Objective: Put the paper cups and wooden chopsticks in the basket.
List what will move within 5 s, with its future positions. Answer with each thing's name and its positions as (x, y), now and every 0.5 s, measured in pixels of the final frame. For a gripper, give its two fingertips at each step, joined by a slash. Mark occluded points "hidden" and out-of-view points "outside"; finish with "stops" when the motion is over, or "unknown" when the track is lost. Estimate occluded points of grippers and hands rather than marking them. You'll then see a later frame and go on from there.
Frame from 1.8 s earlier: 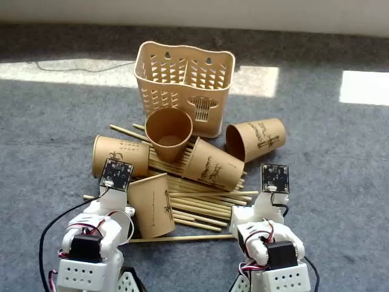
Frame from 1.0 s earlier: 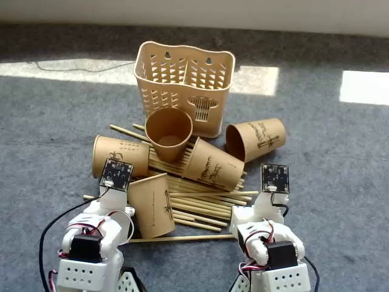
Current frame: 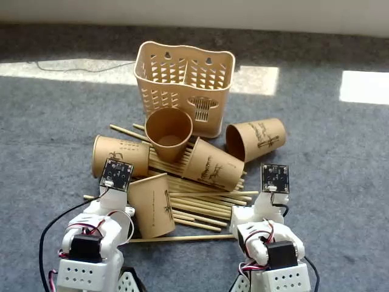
brown paper cup: (150, 206) (150, 206) (150, 206) (150, 206) (144, 206) (137, 207) stops
left gripper: (118, 214)/(124, 215) (115, 214)/(121, 215) (112, 213)/(118, 215) (109, 213)/(115, 214) (105, 212)/(111, 213) (101, 211)/(107, 212) stops
right gripper: (253, 219)/(259, 219) (254, 219)/(260, 219) (254, 219)/(261, 219) (255, 219)/(261, 219) (264, 196)/(270, 195) (274, 173)/(280, 172) (272, 163)/(278, 162) (248, 153)/(255, 151) (241, 153)/(255, 148) (253, 155)/(269, 152) (253, 156)/(271, 153)

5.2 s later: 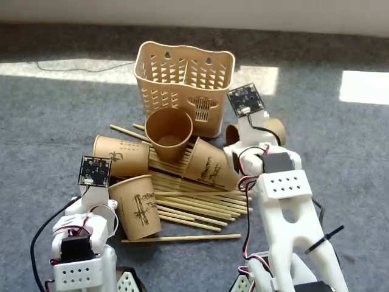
brown paper cup: (256, 139) (260, 141) (263, 143) (258, 145) (254, 148) (253, 152) (254, 143) (252, 143) (255, 135) (261, 113) (260, 76)
wooden chopstick: (201, 194) (201, 194) (201, 194) (200, 200) (200, 206) stops
right gripper: (246, 156)/(264, 151) (259, 158)/(274, 156) (269, 158)/(277, 158) (271, 159)/(278, 159) (273, 159)/(278, 160) (273, 156)/(278, 156) (273, 145)/(278, 146) (271, 144)/(276, 145) (276, 136)/(281, 137) (284, 116)/(289, 117) (286, 84)/(291, 84)

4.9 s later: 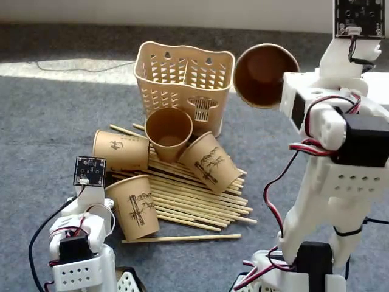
brown paper cup: (265, 77) (242, 75) (219, 73) (207, 71) (206, 77) (206, 81) stops
brown paper cup: (169, 134) (169, 134) (169, 134) (169, 134) (169, 134) (169, 134) (169, 134) (169, 134) (169, 134) (162, 135) (160, 138)
brown paper cup: (120, 151) (120, 151) (120, 151) (120, 151) (120, 151) (120, 151) (120, 151) (120, 151) (120, 151) (116, 153) (112, 165)
right gripper: (291, 85)/(296, 85) (267, 81)/(271, 81) (242, 77)/(247, 77) (228, 72)/(233, 72) (223, 67)/(234, 66) (221, 71)/(235, 69) (200, 102)/(215, 99) (183, 126)/(198, 122) (180, 134)/(196, 130) (178, 136)/(189, 133) (180, 135)/(186, 133)

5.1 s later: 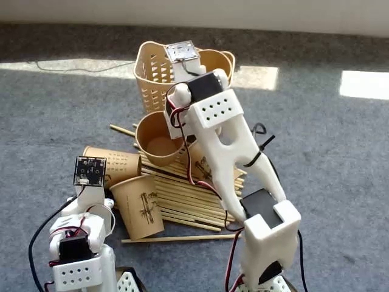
brown paper cup: (160, 138) (158, 133) (176, 100) (199, 59) (216, 59) (214, 64) (212, 66) (209, 70) (207, 72) stops
right gripper: (181, 134)/(185, 133) (182, 129)/(186, 128) (202, 101)/(207, 100) (228, 68)/(233, 68) (242, 65)/(247, 65) (238, 66)/(244, 66) (233, 57)/(243, 57) (226, 45)/(241, 46) (225, 52)/(241, 51) (218, 97)/(233, 95) (192, 139)/(207, 135)

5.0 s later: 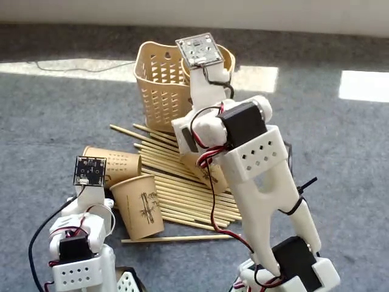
brown paper cup: (210, 162) (210, 162) (210, 162) (211, 161) (211, 162) (214, 165) (228, 171) (232, 175) (231, 175) (231, 178) (235, 182)
right gripper: (192, 139)/(207, 135) (186, 152)/(202, 151) (186, 155)/(202, 155) (191, 161)/(205, 154) (194, 161)/(207, 149) (196, 165)/(209, 153) (206, 174)/(220, 161) (213, 182)/(228, 167) (214, 178)/(230, 166) (216, 178)/(234, 169) (223, 177)/(240, 171)

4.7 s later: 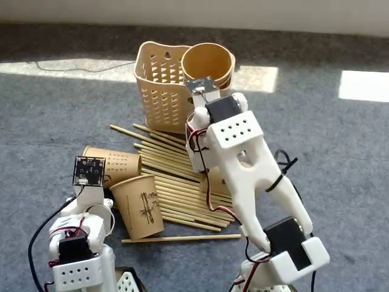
brown paper cup: (207, 72) (210, 73) (214, 74) (216, 74) (209, 71) stops
brown paper cup: (232, 179) (238, 184) (245, 188) (251, 190) (254, 181) (262, 147) (259, 142) (259, 141) (274, 123) (279, 82) (252, 50)
right gripper: (217, 178)/(236, 171) (228, 176)/(242, 171) (239, 174)/(248, 170) (250, 171)/(255, 168) (261, 163)/(266, 160) (274, 136)/(278, 135) (271, 135)/(276, 135) (271, 139)/(276, 140) (292, 126)/(297, 128) (300, 92)/(305, 93) (275, 62)/(280, 63)

